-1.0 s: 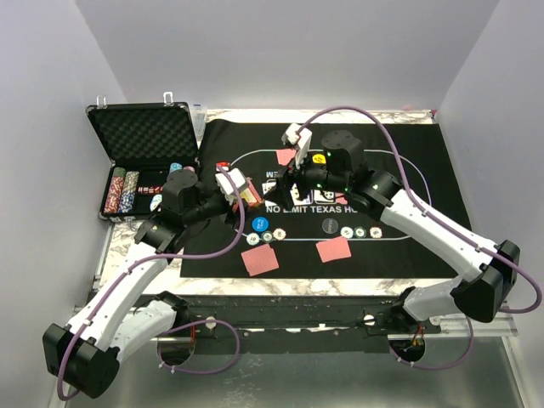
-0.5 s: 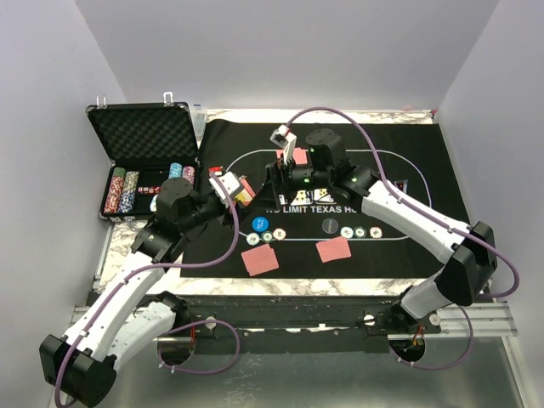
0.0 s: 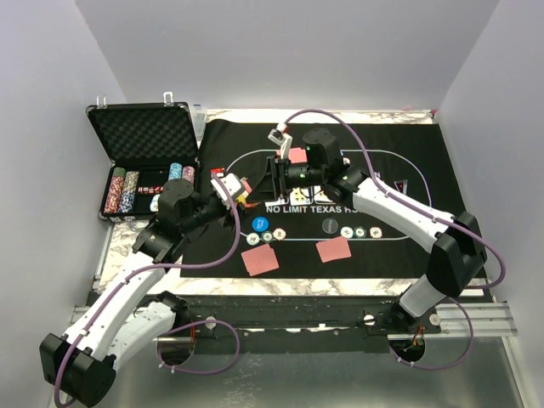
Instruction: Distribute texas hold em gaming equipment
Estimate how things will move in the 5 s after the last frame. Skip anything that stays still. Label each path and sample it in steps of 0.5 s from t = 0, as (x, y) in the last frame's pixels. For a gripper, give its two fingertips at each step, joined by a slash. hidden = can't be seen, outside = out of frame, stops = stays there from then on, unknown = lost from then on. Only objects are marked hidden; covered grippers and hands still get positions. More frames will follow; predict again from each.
red and yellow card box: (243, 195) (245, 201) (245, 201) (245, 201) (236, 200) (233, 196) (232, 192) (233, 194) stops
left gripper: (232, 218)/(250, 201) (235, 224)/(253, 204) (236, 225)/(254, 204) (237, 226)/(254, 204) (229, 212)/(248, 199) (223, 199)/(243, 196) (220, 193)/(240, 194) (219, 191)/(241, 193) (218, 189)/(238, 190) (217, 193)/(234, 193) (217, 203)/(233, 201)
right gripper: (248, 199)/(274, 202) (253, 196)/(277, 201) (256, 195)/(279, 201) (258, 195)/(280, 201) (281, 172)/(302, 179) (297, 161)/(319, 169) (303, 161)/(324, 170) (311, 161)/(330, 169) (357, 160)/(369, 166) (388, 166)/(398, 168) (394, 179)/(404, 176)

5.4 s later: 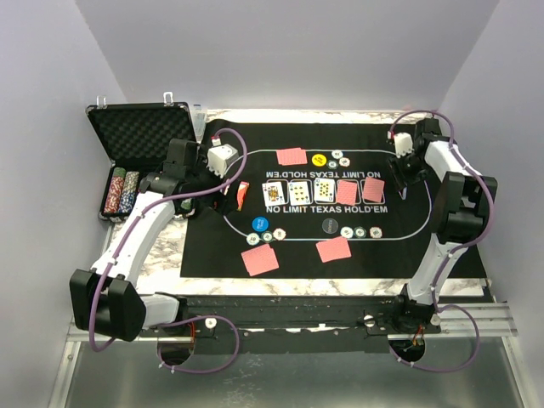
black triangular all-in marker: (401, 188) (372, 191) (342, 194) (321, 203) (315, 213) (315, 211) stops
left gripper: (218, 211)/(231, 207) (217, 212)/(231, 208) (217, 213)/(231, 209) (217, 213)/(230, 209) (217, 213)/(230, 209) (217, 213)/(230, 209) (217, 214)/(230, 210) (217, 215)/(230, 211) (217, 215)/(230, 211) (213, 200)/(228, 197) (210, 216)/(224, 212)
right gripper: (399, 189)/(410, 182) (370, 191)/(381, 188) (341, 193)/(352, 194) (319, 200)/(330, 204) (312, 209)/(324, 214) (311, 209)/(324, 212) (308, 208)/(324, 211) (304, 208)/(325, 212) (294, 200)/(320, 210) (325, 166)/(339, 175) (355, 196)/(367, 201)

